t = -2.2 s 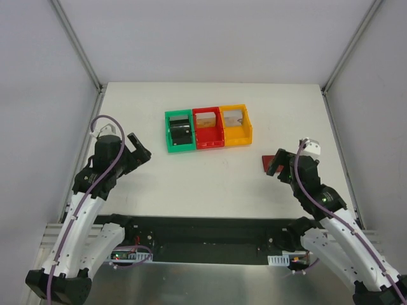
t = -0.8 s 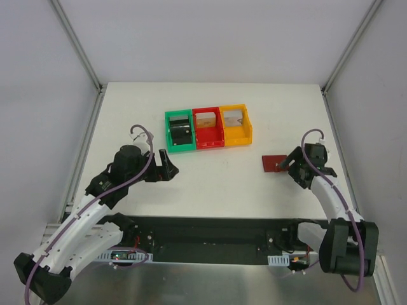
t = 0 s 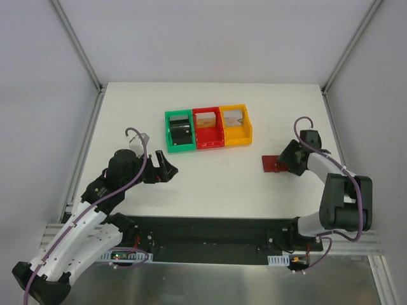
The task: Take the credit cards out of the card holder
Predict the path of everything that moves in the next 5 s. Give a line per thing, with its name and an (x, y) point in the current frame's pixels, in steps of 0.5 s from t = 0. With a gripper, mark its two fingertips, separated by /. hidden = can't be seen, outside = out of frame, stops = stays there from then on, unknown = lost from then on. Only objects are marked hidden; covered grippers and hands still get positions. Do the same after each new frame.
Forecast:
red card holder: (275, 163) (255, 167) (239, 179) (235, 183) (235, 183) (233, 182) (231, 181) (226, 182) (223, 182) stops
robot's left gripper: (160, 169)/(177, 169) (164, 172)/(180, 172) (174, 183)/(190, 184) (191, 175)/(207, 177) (215, 165)/(227, 167) (218, 174)/(229, 176) (216, 181)/(224, 182) (210, 189)/(217, 190) (201, 189)/(211, 190) (206, 175)/(216, 177) (206, 182)/(214, 183)
robot's right gripper: (279, 162)/(289, 169) (261, 164)/(271, 166) (240, 179)/(253, 178) (245, 181)/(261, 183) (243, 186)/(255, 190) (239, 181)/(248, 184) (237, 180)/(247, 182) (230, 177)/(239, 178) (224, 179)/(239, 177) (233, 184)/(245, 184) (228, 179)/(238, 181)

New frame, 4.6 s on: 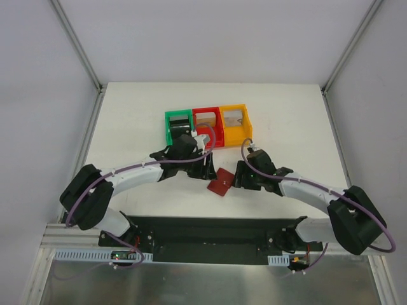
red card holder: (221, 182) (221, 182) (219, 185) (219, 187) (218, 188) (217, 189) (218, 191) (222, 191) (218, 189) stops
robot's left gripper: (208, 176)/(217, 177) (208, 182)/(214, 183) (208, 191)/(211, 191) (201, 189)/(208, 189) (206, 188)/(212, 188) (208, 189)/(213, 189) (200, 192)/(208, 192) (203, 183)/(211, 184) (207, 186)/(212, 188) (206, 181)/(210, 184) (207, 181)/(211, 185)
robot's right gripper: (232, 184)/(243, 185) (227, 177)/(235, 179) (223, 177)/(229, 177) (224, 182)/(234, 181) (223, 182)/(231, 182) (225, 180)/(225, 180) (226, 183)/(226, 183) (225, 182)/(225, 182) (222, 180)/(222, 180) stops

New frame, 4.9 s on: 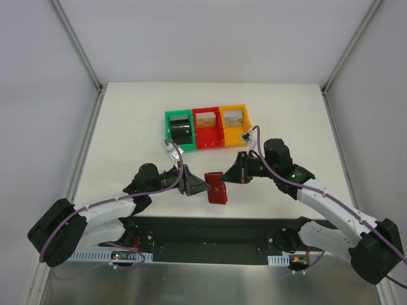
red card holder: (216, 188) (214, 189) (212, 186) (209, 180) (207, 176) (204, 175) stops
robot's left gripper: (206, 182)/(210, 186) (211, 181)/(213, 184) (210, 182)/(210, 183) (208, 179)/(209, 179) (204, 170)/(206, 170) (201, 169)/(203, 169) (202, 168)/(204, 168) (200, 169)/(202, 168) stops
robot's right gripper: (220, 179)/(220, 179) (218, 179)/(218, 179) (218, 178)/(219, 178) (221, 177)/(229, 173) (218, 173)/(229, 168) (209, 172)/(220, 166) (205, 172)/(215, 167) (204, 171)/(212, 167) (206, 170)/(208, 169) (207, 170)/(207, 170) (217, 171)/(217, 171)

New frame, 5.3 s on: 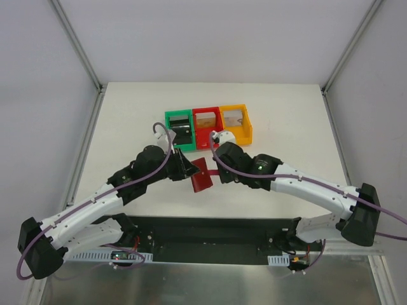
red card holder: (201, 175) (207, 181) (210, 189) (213, 186) (210, 186) (210, 185) (210, 184) (211, 183) (214, 183) (218, 184) (219, 182)
robot's left gripper: (197, 169)/(199, 169) (204, 173)/(205, 174) (208, 181)/(208, 183) (211, 178)/(210, 179) (208, 177)/(207, 179) (207, 176)/(207, 178) (207, 176)/(207, 178) (208, 175)/(207, 177) (209, 172)/(208, 176) stops
robot's right gripper: (221, 172)/(221, 172) (232, 174)/(246, 170) (229, 178)/(241, 169) (222, 183)/(229, 175) (225, 182)/(229, 177) (226, 183)/(234, 174) (223, 181)/(229, 175) (219, 180)/(223, 175) (218, 178)/(218, 178) (225, 177)/(225, 177) (229, 175)/(229, 175)

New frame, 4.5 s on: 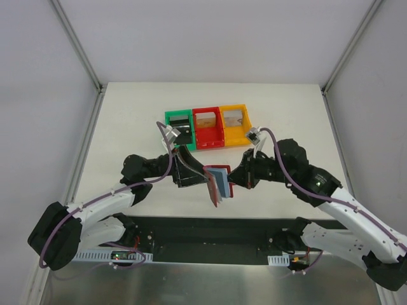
robot's left gripper: (211, 170)/(208, 177) (210, 173)/(208, 179) (209, 175)/(207, 181) (208, 175)/(207, 180) (206, 174)/(205, 179) (204, 174)/(204, 180) (201, 170)/(201, 176) (203, 174)/(203, 177) (202, 170)/(203, 176) (206, 176)/(206, 181) (207, 179)/(208, 185)

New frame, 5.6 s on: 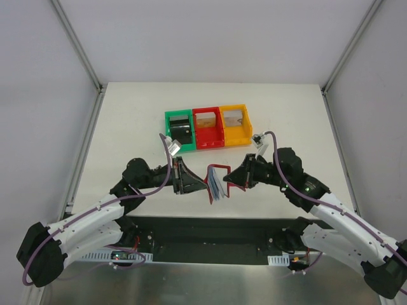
red card holder: (218, 182) (215, 182) (214, 182) (215, 182) (217, 181) (218, 178) (217, 174) (216, 171) (215, 170) stops
robot's left gripper: (207, 182)/(207, 184) (206, 182)/(209, 187) (206, 183)/(208, 186) (207, 184)/(207, 185) (207, 183)/(207, 183) (208, 180)/(208, 180) (207, 175)/(208, 175) stops
robot's right gripper: (224, 178)/(224, 178) (223, 178)/(223, 178) (222, 177)/(222, 177) (221, 178)/(224, 178) (220, 180)/(226, 177) (218, 183)/(225, 179) (217, 182)/(225, 177) (215, 181)/(224, 177) (218, 180)/(223, 177) stops

